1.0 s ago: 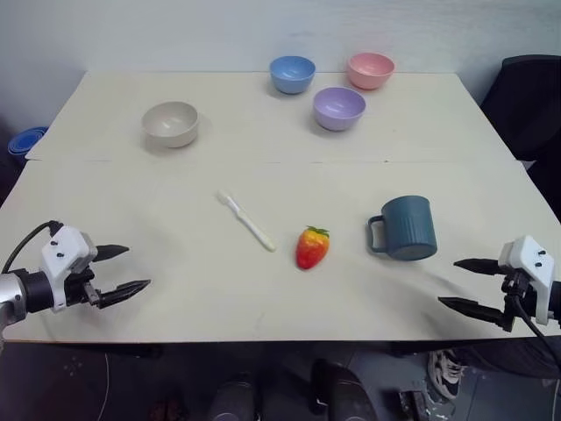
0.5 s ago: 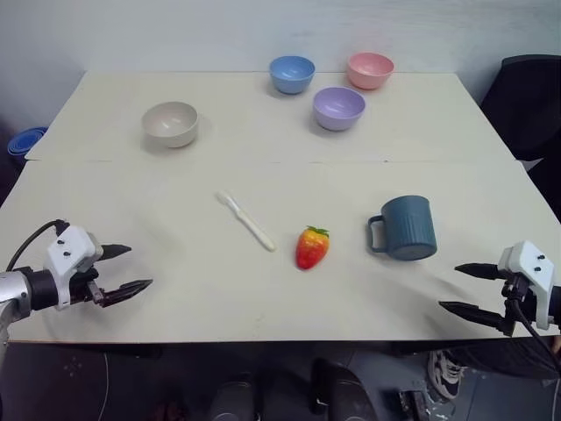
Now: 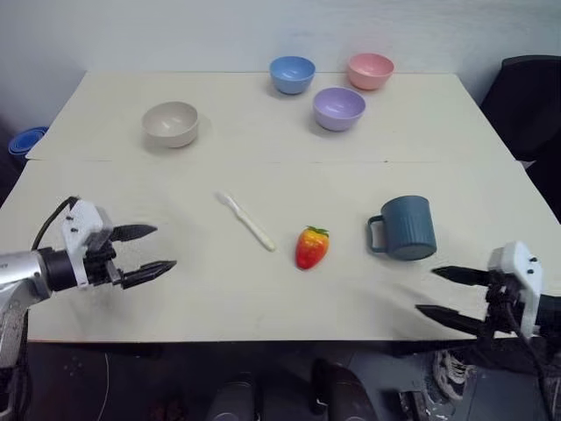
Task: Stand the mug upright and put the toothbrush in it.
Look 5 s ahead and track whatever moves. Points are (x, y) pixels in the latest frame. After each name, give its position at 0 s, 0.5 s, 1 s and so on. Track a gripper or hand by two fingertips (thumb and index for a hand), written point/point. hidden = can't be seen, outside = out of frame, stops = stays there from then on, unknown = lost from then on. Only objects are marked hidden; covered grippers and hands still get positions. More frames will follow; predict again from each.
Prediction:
red and yellow strawberry: (312, 247) (307, 247) (295, 248) (344, 250) (510, 255) (498, 255) (471, 249) (470, 250) (465, 249) (459, 247) (460, 249)
teal mug: (406, 228) (399, 226) (389, 223) (392, 222) (396, 224) (394, 223) (397, 223) (408, 224) (377, 203) (331, 178) (307, 186)
white toothbrush: (246, 221) (240, 222) (231, 224) (232, 223) (237, 222) (236, 222) (238, 222) (235, 222) (230, 223) (224, 225) (225, 225)
left gripper: (158, 229)/(177, 262) (198, 229)/(203, 275) (210, 225)/(213, 272) (225, 223)/(228, 270) (265, 221)/(266, 268) (269, 217)/(270, 264) (249, 210)/(254, 255) (246, 207)/(254, 253) (236, 201)/(246, 246) (223, 195)/(237, 239) (213, 205)/(229, 246)
right gripper: (430, 270)/(415, 306) (324, 256)/(317, 263) (287, 245)/(279, 238) (336, 248)/(329, 242) (503, 248)/(494, 241) (517, 230)/(508, 218) (331, 233)/(325, 228) (361, 247)/(353, 240) (340, 219)/(334, 213) (307, 185)/(302, 178) (310, 203)/(300, 210)
human hand: outside (549, 346)/(558, 349) (541, 340)/(551, 347) (547, 341)/(556, 347) (552, 345)/(559, 349) (550, 345)/(558, 350) (552, 344)/(559, 349) (549, 343)/(558, 350) (542, 337)/(551, 344) (535, 331)/(543, 337) (536, 331)/(545, 338)

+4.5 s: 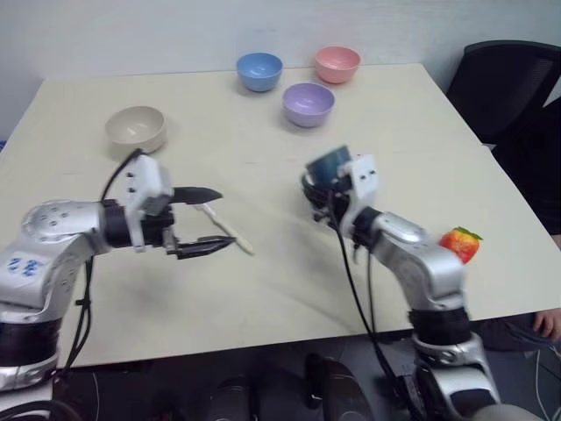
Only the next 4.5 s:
red and yellow strawberry: (459, 247) (460, 249) (461, 250) (472, 255) (475, 261) stops
teal mug: (331, 178) (307, 186) (283, 194) (305, 201) stops
white toothbrush: (224, 225) (225, 225) (226, 225) (236, 222) (241, 222) (242, 217) (231, 199) (246, 134) (278, 148) (310, 162)
left gripper: (223, 195)/(237, 239) (213, 205)/(229, 246) (203, 215)/(222, 254) (205, 213)/(229, 230) (240, 208)/(246, 211) (242, 203)/(256, 201) (232, 184)/(240, 185) (245, 124)/(248, 130) (275, 130)/(282, 140) (306, 136)/(316, 151)
right gripper: (307, 185)/(302, 178) (310, 203)/(300, 210) (313, 222)/(298, 242) (355, 219)/(339, 254) (381, 185)/(361, 238) (374, 191)/(354, 244) (386, 191)/(362, 242) (401, 188)/(373, 237) (405, 189)/(375, 235) (409, 191)/(377, 233)
human hand: (535, 331)/(543, 337) (536, 331)/(545, 338) (537, 332)/(547, 338) outside (551, 351)/(558, 356) (551, 355)/(559, 360) outside outside outside outside

